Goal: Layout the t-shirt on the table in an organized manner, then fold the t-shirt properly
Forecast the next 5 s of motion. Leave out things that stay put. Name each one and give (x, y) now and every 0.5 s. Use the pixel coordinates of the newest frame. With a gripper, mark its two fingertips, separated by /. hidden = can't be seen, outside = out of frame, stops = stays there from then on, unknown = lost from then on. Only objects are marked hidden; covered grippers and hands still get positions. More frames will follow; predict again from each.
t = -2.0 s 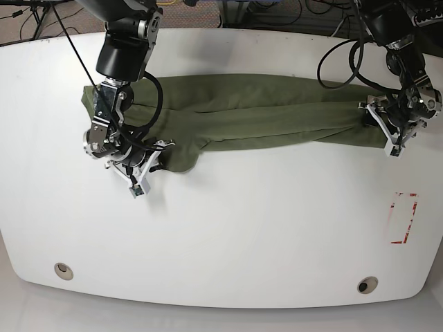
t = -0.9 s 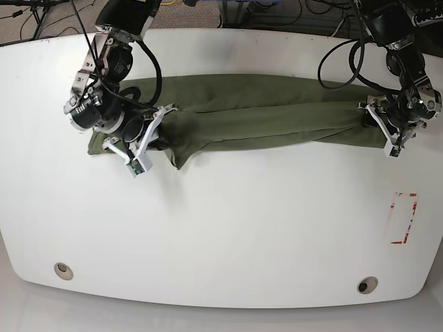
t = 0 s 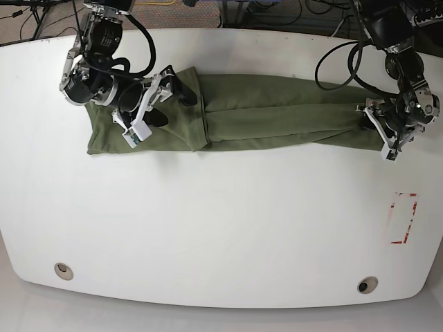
olive green t-shirt: (226, 113) (226, 113) (226, 113) (229, 121) (230, 124) (230, 124) (230, 124) (230, 123) (228, 124) (222, 126) (208, 127)
robot's left gripper: (382, 135)/(363, 129) (382, 135)/(363, 129) (382, 135)/(363, 129) (384, 139)/(364, 134) (407, 150)/(384, 151) (398, 131)/(376, 132) (392, 127)/(371, 129) (365, 129)/(361, 129) (377, 138)/(374, 137) (303, 154)/(299, 151) (265, 159)/(262, 156)
robot's right gripper: (192, 106)/(167, 122) (156, 109)/(142, 116) (136, 115)/(120, 120) (133, 128)/(122, 131) stops

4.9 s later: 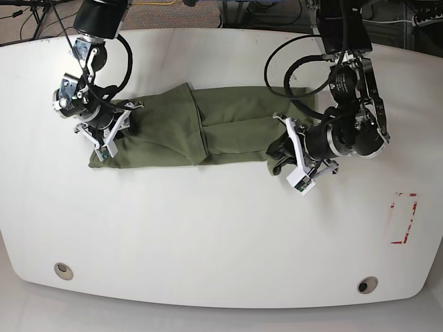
robot's left gripper: (271, 159)/(267, 156) (251, 153)/(248, 151) (243, 159)/(240, 157) (236, 163)/(226, 154) (243, 179)/(232, 168) (269, 148)/(259, 140) (235, 140)/(228, 129) (208, 139)/(203, 124) (261, 159)/(254, 146) (290, 136)/(287, 133) (289, 128)/(286, 125)
robot's right gripper: (133, 129)/(123, 132) (133, 129)/(123, 132) (136, 129)/(125, 132) (138, 130)/(127, 133) (138, 130)/(128, 133) (139, 130)/(128, 133) (139, 131)/(128, 134) (139, 131)/(128, 134) (139, 131)/(128, 134) (139, 133)/(128, 136) (130, 149)/(113, 155)

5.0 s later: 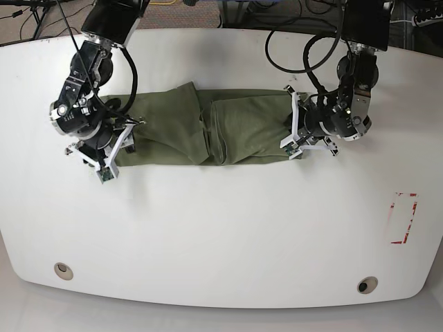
olive green t-shirt: (201, 127) (202, 128) (206, 129) (206, 129) (206, 129) (206, 129) (210, 132) (217, 137) (224, 141) (227, 141) (229, 141)
robot's left gripper: (289, 128)/(286, 125) (300, 133)/(298, 130) (302, 133)/(300, 130) (302, 133)/(300, 130) (302, 133)/(299, 130) (302, 133)/(300, 130) (297, 138)/(294, 135) (283, 143)/(281, 140) (273, 145)/(271, 142) (278, 153)/(275, 151) (296, 150)/(293, 148)
robot's right gripper: (130, 149)/(113, 155) (106, 161)/(71, 158) (113, 150)/(90, 141) (112, 136)/(91, 127) (133, 140)/(111, 134) (131, 137)/(126, 136) (123, 135)/(121, 135) (153, 150)/(151, 151) (205, 149)/(203, 150) (211, 154)/(209, 155) (212, 152)/(210, 153)

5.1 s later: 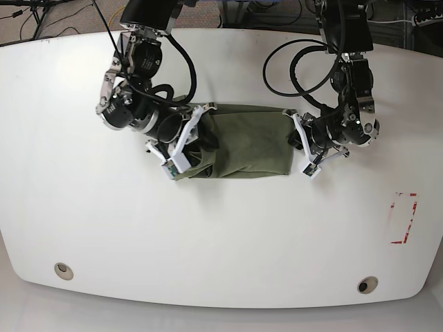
olive green t-shirt: (229, 141) (231, 145) (231, 145) (231, 146) (232, 147) (232, 147) (232, 147) (232, 147) (232, 148) (235, 151) (242, 151)
robot's left gripper: (294, 147)/(291, 145) (285, 148)/(283, 147) (286, 148)/(283, 146) (286, 147)/(283, 146) (286, 148)/(283, 146) (295, 155)/(293, 153) (373, 174)/(370, 174) (429, 166)/(426, 166) (434, 154)/(431, 154) (434, 154)/(431, 154) (432, 149)/(429, 149)
robot's right gripper: (215, 149)/(213, 150) (232, 158)/(230, 159) (249, 168)/(248, 170) (252, 175)/(249, 178) (283, 154)/(262, 177) (267, 161)/(245, 182) (261, 160)/(239, 182) (281, 176)/(260, 199) (278, 181)/(272, 188) (280, 195)/(278, 197) (315, 180)/(303, 195)

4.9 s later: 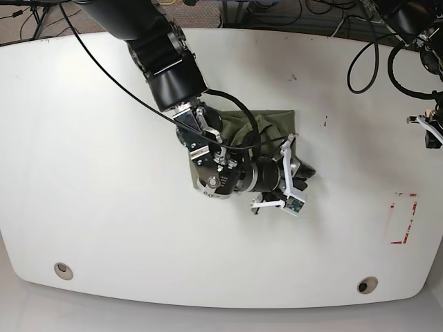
olive green t-shirt: (242, 151) (242, 151) (242, 151) (242, 151) (242, 151) (242, 151) (242, 151) (242, 151) (247, 149) (258, 144) (269, 138)
robot's left gripper: (432, 149)/(429, 149) (431, 149)/(428, 149) (428, 150)/(425, 150) (428, 150)/(425, 150) (427, 148)/(424, 147) (426, 144)/(423, 144) (426, 143)/(423, 143) (426, 143)/(423, 143) (426, 143)/(423, 143) (425, 138)/(422, 137) (416, 154)/(413, 153)
robot's right gripper: (307, 180)/(301, 189) (313, 178)/(291, 200) (286, 121)/(272, 142) (272, 124)/(258, 145) (273, 121)/(259, 141) (273, 123)/(262, 137) (267, 129)/(265, 131) (270, 139)/(269, 140) (306, 136)/(305, 138) (321, 130)/(320, 131) (319, 135)/(306, 155)

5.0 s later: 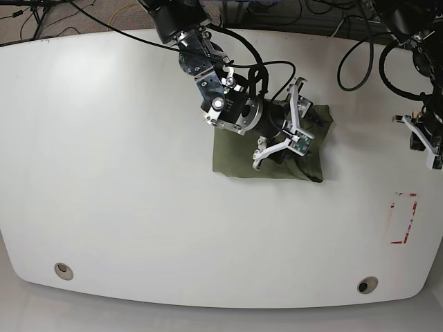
olive green t-shirt: (269, 138) (269, 138) (270, 139) (270, 140) (271, 142) (271, 142) (273, 142) (285, 139) (297, 136) stops
robot's left gripper: (416, 154)/(413, 153) (348, 175)/(345, 174) (304, 160)/(301, 158) (292, 153)/(290, 151) (291, 174)/(289, 172) (302, 204)/(299, 202) (304, 149)/(301, 147) (338, 134)/(335, 132) (346, 153)/(342, 152) (315, 174)/(311, 172) (271, 163)/(268, 162)
robot's right gripper: (319, 135)/(306, 155) (258, 167)/(242, 180) (236, 170)/(229, 176) (227, 152)/(220, 158) (225, 122)/(218, 128) (231, 128)/(224, 135) (237, 147)/(230, 153) (258, 128)/(250, 134) (282, 119)/(276, 125) (212, 162)/(203, 167) (178, 165)/(170, 170)

